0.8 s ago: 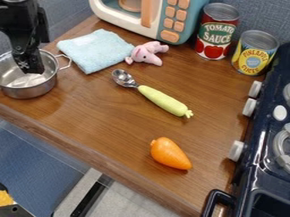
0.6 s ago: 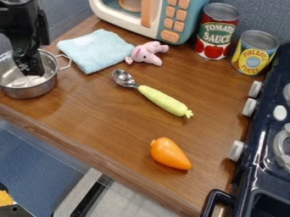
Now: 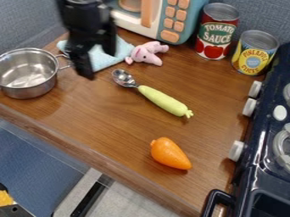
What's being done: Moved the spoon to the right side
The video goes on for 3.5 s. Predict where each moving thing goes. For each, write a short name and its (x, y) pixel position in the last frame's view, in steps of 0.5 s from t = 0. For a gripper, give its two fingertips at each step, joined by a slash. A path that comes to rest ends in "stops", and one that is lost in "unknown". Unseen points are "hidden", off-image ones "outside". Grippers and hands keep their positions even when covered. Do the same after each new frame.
spoon with light green handle: (153, 94) (152, 94) (149, 95) (145, 95) (163, 74) (204, 78) (216, 91) (208, 105)
black robot gripper: (89, 79)/(111, 55) (129, 96)/(157, 82) (131, 97)/(152, 85) (133, 98)/(147, 89) (153, 76)/(169, 72) (194, 79)/(213, 81) (208, 92)/(225, 97) (198, 106)/(219, 113)

